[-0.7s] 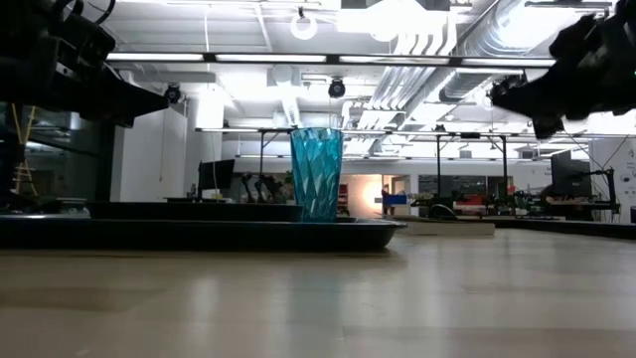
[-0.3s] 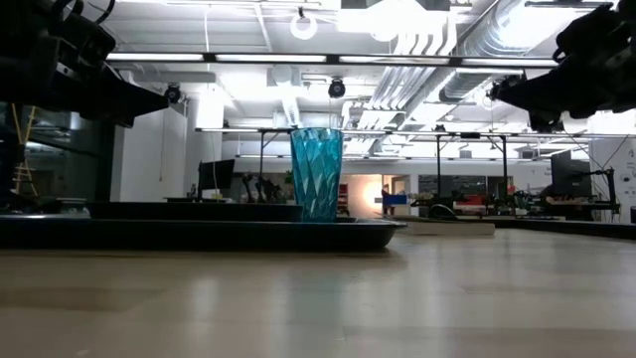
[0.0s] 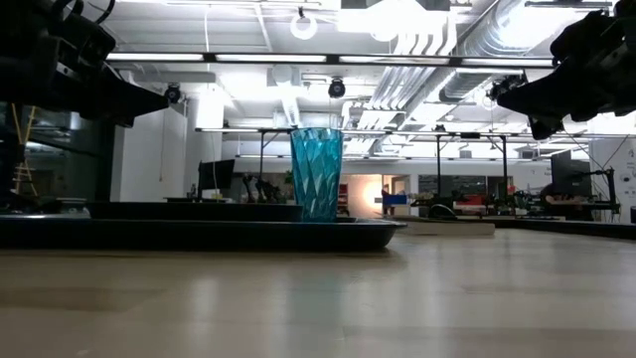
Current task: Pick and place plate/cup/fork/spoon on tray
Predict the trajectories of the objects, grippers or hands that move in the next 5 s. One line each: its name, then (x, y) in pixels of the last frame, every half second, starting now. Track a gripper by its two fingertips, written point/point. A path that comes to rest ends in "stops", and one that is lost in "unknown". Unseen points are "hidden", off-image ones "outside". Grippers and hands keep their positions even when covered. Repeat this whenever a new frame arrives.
left gripper: (168, 103)/(165, 100) (166, 84)/(163, 82) stops
right gripper: (497, 101)/(501, 98) (498, 92)/(502, 89) (500, 82)/(504, 79) stops

